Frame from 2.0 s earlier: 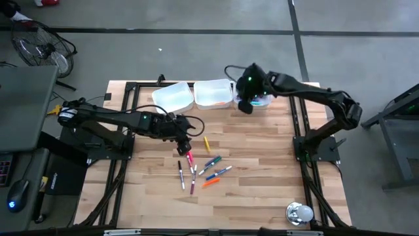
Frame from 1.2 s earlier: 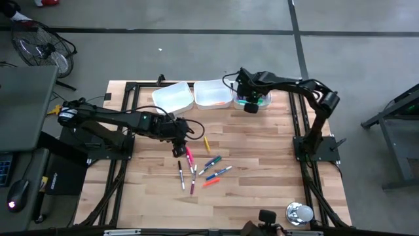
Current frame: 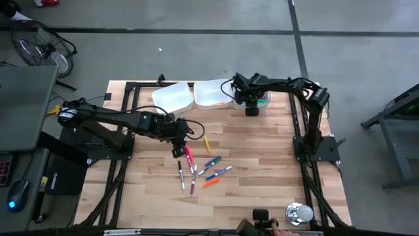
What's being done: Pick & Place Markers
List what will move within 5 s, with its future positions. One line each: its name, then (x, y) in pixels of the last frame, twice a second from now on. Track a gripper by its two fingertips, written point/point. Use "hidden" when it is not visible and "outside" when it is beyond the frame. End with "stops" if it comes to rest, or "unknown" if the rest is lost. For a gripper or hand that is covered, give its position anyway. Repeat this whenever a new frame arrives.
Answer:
robot's left gripper: (184, 132)/(187, 141) (184, 132)/(187, 141) (183, 132)/(186, 142) (179, 133)/(182, 142) (174, 134)/(176, 143) (173, 139)/(175, 149) (172, 143)/(173, 151) stops
robot's right gripper: (249, 103)/(249, 100) (249, 104)/(249, 99) (250, 103)/(250, 96) (250, 94)/(251, 86) (242, 96)/(246, 89) (230, 125)/(232, 117) (228, 161)/(227, 153) (228, 173)/(225, 165) (229, 175)/(226, 167) (230, 175)/(228, 168) (230, 175)/(230, 174)

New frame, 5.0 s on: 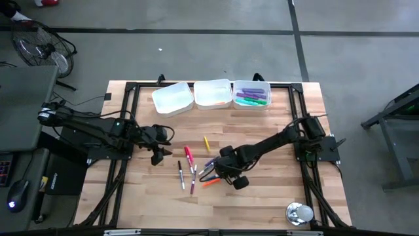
blue-capped marker: (219, 173) (217, 172) (216, 159) (210, 146) (202, 135) (195, 124) (194, 118) (195, 117) (195, 118) (194, 118) (191, 109)
robot's left gripper: (171, 145)/(172, 153) (171, 145)/(172, 153) (171, 145)/(172, 153) (183, 136)/(184, 145) (192, 127)/(194, 136) (195, 118)/(198, 127) (202, 116)/(204, 125) (202, 118)/(202, 119) (202, 119)/(202, 120) (202, 119)/(202, 120) (198, 108)/(199, 109)
robot's right gripper: (230, 175)/(229, 173) (231, 172)/(231, 172) (231, 165)/(231, 164) (222, 149)/(222, 149) (205, 132)/(205, 131) (202, 129)/(203, 129) (201, 122)/(201, 122) (201, 123)/(201, 122) (201, 123)/(201, 123) (200, 125)/(202, 118) (212, 123)/(215, 114)

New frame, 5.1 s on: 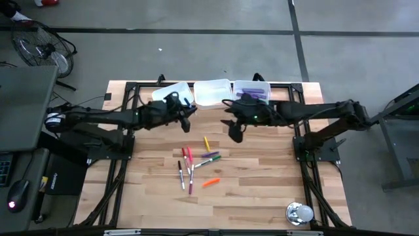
blue-capped marker: (191, 106) (184, 93) hidden hidden hidden hidden (176, 107) stops
robot's left gripper: (196, 106)/(197, 107) (190, 97)/(190, 97) (175, 89)/(176, 89) (172, 95)/(173, 96) (171, 96)/(171, 97) (169, 102)/(170, 102) (170, 100)/(171, 103) (169, 96)/(171, 101) (165, 92)/(169, 95) (166, 118)/(171, 121) (161, 150)/(166, 152)
robot's right gripper: (220, 121)/(224, 112) (239, 111)/(244, 103) (243, 109)/(248, 102) (249, 98)/(254, 91) (252, 83)/(258, 77) (253, 79)/(259, 73) (253, 79)/(259, 73) (252, 79)/(258, 72) (250, 80)/(256, 74) (247, 92)/(250, 84) (244, 104)/(247, 96)

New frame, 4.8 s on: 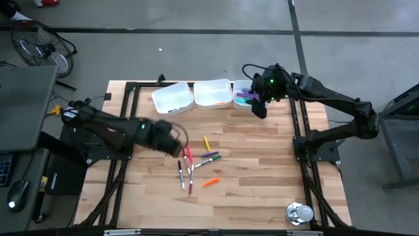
black-capped marker: (181, 175) (181, 175) (181, 175) (181, 175) (181, 175) (181, 175) (181, 175) (179, 173) (177, 159) (176, 134) (177, 107)
robot's left gripper: (164, 140)/(169, 143) (164, 162)/(170, 163) (175, 172)/(180, 173) (177, 176)/(183, 176) (178, 179)/(183, 179) (175, 180)/(178, 180) (175, 180)/(176, 180) (175, 174)/(176, 175) (178, 162)/(178, 163) (178, 140)/(178, 140) (177, 110)/(177, 110)
robot's right gripper: (245, 101)/(248, 93) (243, 107)/(247, 98) (243, 109)/(246, 101) (244, 111)/(247, 103) (245, 112)/(248, 104) (246, 113)/(249, 105) stops

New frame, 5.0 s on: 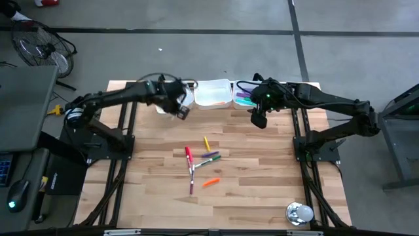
black-capped marker: (177, 107) (171, 91) (172, 98) (173, 102) (175, 104) (176, 108) (176, 109) (176, 109) hidden hidden (176, 109)
robot's left gripper: (177, 110)/(177, 110) (169, 95)/(170, 95) (168, 99)/(169, 99) (170, 104)/(170, 104) (171, 104)/(172, 105) (170, 102)/(172, 106) (170, 100)/(173, 103) (168, 104)/(172, 108) (173, 124)/(177, 128) (179, 151)/(184, 154) (180, 158)/(185, 159)

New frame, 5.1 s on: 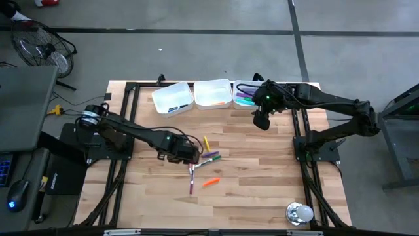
red-capped marker: (189, 161) (189, 161) (189, 161) (189, 161) (188, 161) (187, 161) (185, 160) (179, 148) (172, 134) (158, 130) hidden
robot's left gripper: (181, 159)/(186, 160) (185, 164)/(190, 165) (185, 165)/(190, 166) (180, 165)/(185, 166) (180, 165)/(184, 167) (182, 166)/(182, 166) (182, 166)/(182, 166) (179, 151)/(180, 152) (180, 131)/(180, 131) (158, 131)/(160, 132) (140, 135)/(149, 137)

